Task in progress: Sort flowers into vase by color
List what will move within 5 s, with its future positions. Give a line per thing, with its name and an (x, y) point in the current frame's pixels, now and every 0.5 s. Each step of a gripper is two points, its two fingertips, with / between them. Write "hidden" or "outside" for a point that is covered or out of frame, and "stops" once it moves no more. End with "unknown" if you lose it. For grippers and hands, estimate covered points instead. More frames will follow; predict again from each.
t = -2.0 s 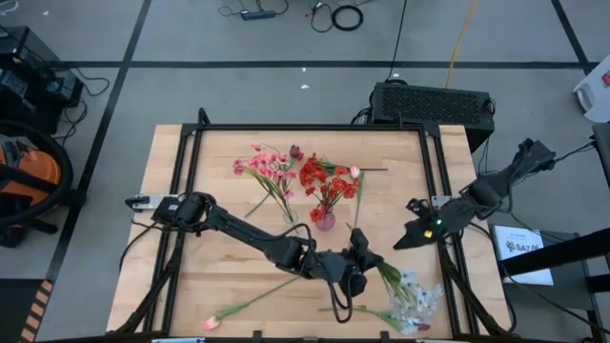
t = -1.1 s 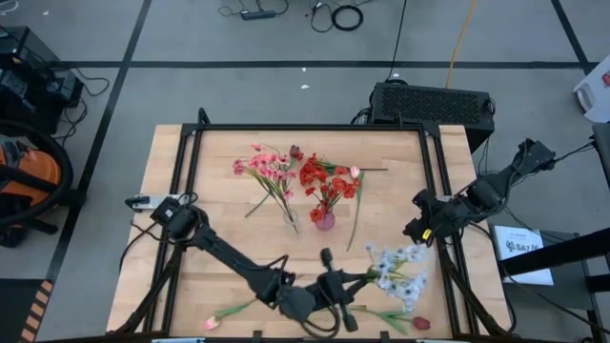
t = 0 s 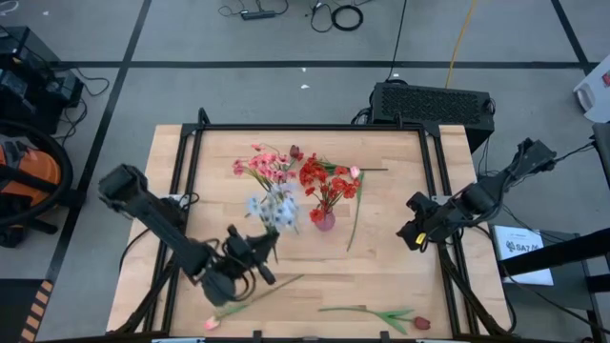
light blue flower bunch: (274, 214) (274, 206) (274, 198) (287, 197) (289, 199) (288, 199) (283, 209) (284, 209) (280, 211) (277, 213) (272, 214)
robot's left gripper: (278, 232)/(279, 233) (280, 227)/(280, 228) (284, 205)/(284, 206) (291, 205)/(291, 207) (292, 207)/(292, 209) (291, 207)/(292, 211) (291, 212)/(292, 217) (289, 213)/(291, 218) (288, 212)/(290, 219) (287, 212)/(289, 223) (276, 211)/(278, 222)
robot's right gripper: (397, 234)/(402, 229) (392, 238)/(398, 232) (389, 240)/(394, 235) (388, 240)/(393, 235) (387, 239)/(393, 234) (386, 239)/(392, 235) (386, 239)/(392, 235) (386, 239)/(392, 235) (386, 238)/(392, 233) (386, 238)/(392, 233) (384, 234)/(390, 230)

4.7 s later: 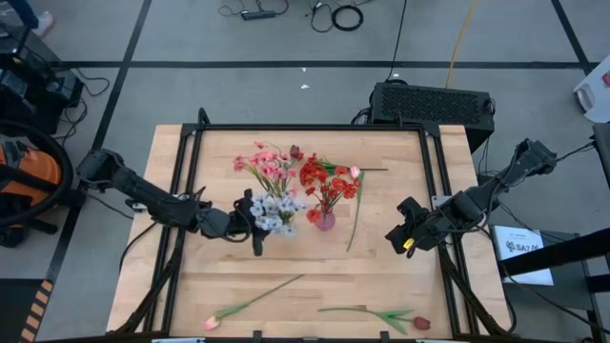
pink tulip: (357, 200) (357, 200) (357, 200) (357, 200) (357, 200) (357, 200) (357, 200) (357, 200) (365, 197) (395, 197) (390, 205)
robot's left gripper: (283, 212)/(286, 223) (270, 209)/(272, 220) (254, 213)/(257, 222) (250, 222)/(253, 231) (248, 222)/(252, 230) (249, 217)/(253, 224) (249, 214)/(254, 221) (248, 214)/(253, 221) (248, 214)/(253, 221) (247, 216)/(253, 223) (251, 234)/(254, 243)
robot's right gripper: (386, 237)/(391, 233) (383, 231)/(389, 228) (380, 222)/(387, 219) (397, 221)/(405, 217) (402, 206)/(408, 203) (386, 182)/(388, 180) (370, 185)/(378, 181) (358, 190)/(366, 184) (363, 189)/(365, 188) (396, 185)/(396, 185) (381, 190)/(381, 190)

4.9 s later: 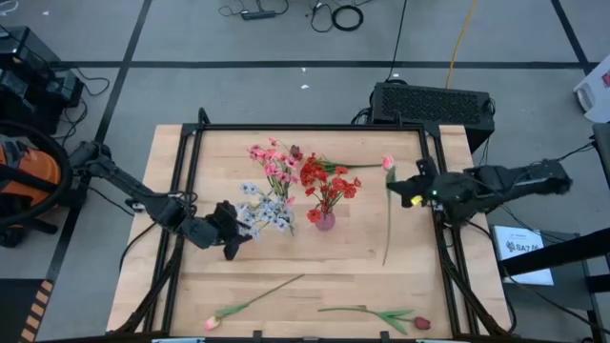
pink tulip: (389, 198) (393, 233) (398, 268) (358, 283) (315, 243) (287, 218) (279, 228) (276, 231) (274, 233) (273, 227) (271, 225)
pink flower bunch: (277, 173) (277, 173) (277, 173) (277, 173) (277, 173) (277, 173) (277, 173) (287, 180) (296, 186) stops
clear glass vase: (289, 224) (289, 224) (289, 224) (289, 224) (289, 224) (289, 224) (289, 225) (288, 230) (287, 234) stops
robot's left gripper: (251, 229)/(254, 237) (262, 257)/(264, 266) (279, 274)/(282, 284) (282, 276)/(286, 285) (272, 279)/(275, 290) (251, 262)/(253, 274) (245, 258)/(246, 270) stops
robot's right gripper: (387, 186)/(387, 186) (378, 212)/(378, 212) (388, 264)/(388, 264) (353, 280)/(353, 280) (312, 240)/(312, 240) (285, 211)/(285, 211) (276, 225)/(276, 225) (269, 233)/(269, 233) (270, 235)/(270, 234) (272, 232)/(273, 225) (289, 238)/(291, 223)

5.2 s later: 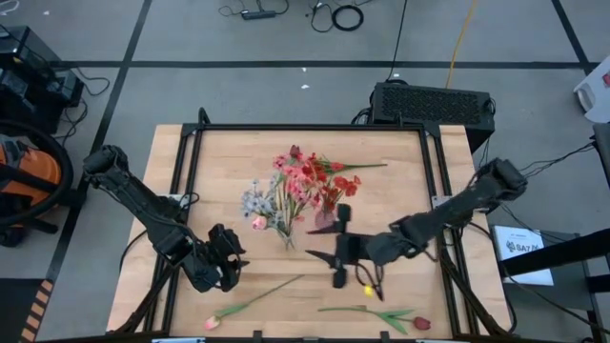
dark red tulip: (383, 315) (383, 315) (383, 315) (383, 315) (383, 315) (383, 315) (383, 315) (383, 315) (382, 315) (375, 305) (369, 296)
robot's left gripper: (246, 252)/(249, 263) (252, 252)/(256, 262) (268, 271)/(271, 280) (276, 277)/(278, 282) (316, 293)/(316, 294) (350, 309)/(350, 310) (351, 313)/(351, 314) (348, 310)/(348, 318) (352, 308)/(352, 316) (340, 302)/(340, 306) (336, 290)/(336, 290)
robot's right gripper: (306, 250)/(308, 234) (362, 245)/(365, 236) (385, 249)/(388, 242) (386, 256)/(388, 250) (385, 256)/(387, 251) (385, 257)/(388, 251) (385, 257)/(387, 252) (386, 258)/(388, 253) (384, 260)/(386, 254) (383, 260)/(386, 255) (404, 262)/(406, 257)

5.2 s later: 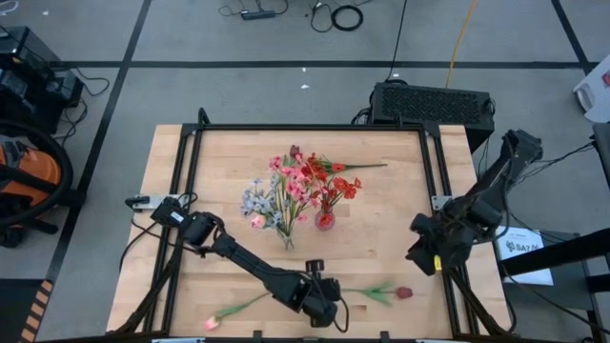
dark red tulip: (366, 292) (352, 283) (365, 263) (379, 243) (394, 225) (405, 222) (407, 220) (404, 220) (400, 222) (396, 224) (377, 215)
robot's left gripper: (331, 290)/(331, 290) (317, 290)/(317, 290) (325, 282)/(325, 282) (344, 264)/(344, 264) (360, 250)/(360, 250) (370, 247)/(370, 247) (370, 248)/(370, 248) (370, 250)/(371, 250) (367, 248)/(370, 259) (314, 232)/(315, 246) (244, 177)/(246, 189)
robot's right gripper: (407, 258)/(409, 253) (409, 262)/(411, 257) (427, 267)/(429, 262) (404, 257)/(407, 253) (401, 236)/(401, 231) (400, 228)/(399, 222) (402, 224)/(402, 218) (399, 216)/(399, 215) (399, 220)/(399, 220) (394, 223)/(394, 223) (369, 214)/(369, 214)

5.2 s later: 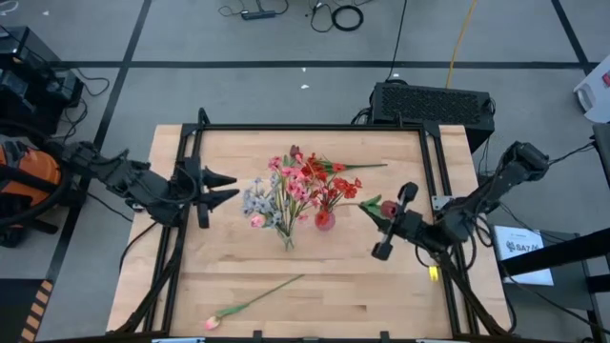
dark red tulip: (370, 208) (356, 201) (341, 203) (336, 202) (340, 200) (333, 202) (324, 204) stops
red flower bunch: (328, 186) (329, 189) (328, 189) (328, 190) (327, 188) (326, 186) (328, 193) (328, 198) stops
robot's right gripper: (361, 204)/(361, 204) (352, 197)/(352, 197) (333, 204)/(333, 204) (339, 200)/(339, 200) (343, 196)/(343, 196) (336, 203)/(336, 203) (322, 209)/(322, 209) (322, 213)/(323, 211) (326, 211)/(331, 202) (348, 208)/(351, 197) (362, 209)/(366, 204)

